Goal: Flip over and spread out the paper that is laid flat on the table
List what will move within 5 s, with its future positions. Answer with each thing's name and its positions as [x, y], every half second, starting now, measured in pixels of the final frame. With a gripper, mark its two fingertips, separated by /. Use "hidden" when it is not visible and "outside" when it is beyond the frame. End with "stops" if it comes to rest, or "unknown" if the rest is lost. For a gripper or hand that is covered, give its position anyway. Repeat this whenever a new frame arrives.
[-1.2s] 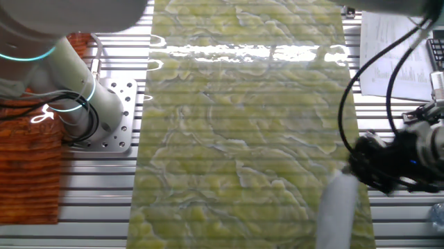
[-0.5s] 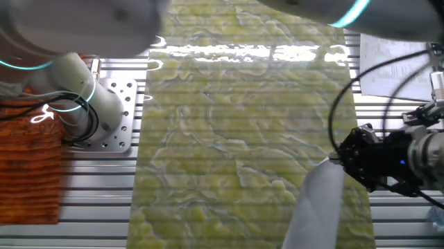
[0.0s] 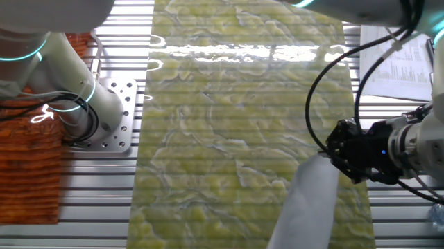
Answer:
white sheet of paper: [307, 210] [306, 209] [306, 209] [308, 209] [306, 208] [299, 204] [304, 203] [327, 204] stops
gripper: [321, 151]/[321, 151] [320, 150]/[320, 150] [320, 151]/[320, 151] [318, 151]/[318, 151] [319, 150]/[319, 150] [307, 141]/[307, 141] [303, 139]/[303, 139] [302, 135]/[305, 143] [302, 135]/[305, 143] [302, 135]/[305, 143] [302, 138]/[302, 138]

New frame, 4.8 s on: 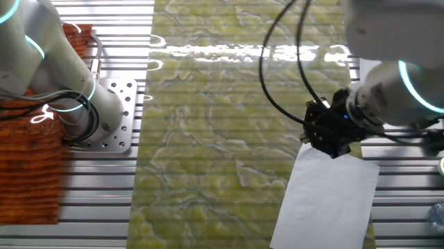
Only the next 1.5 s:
gripper: [304, 138]/[304, 139] [300, 135]/[300, 135] [299, 132]/[299, 132] [292, 129]/[292, 129]

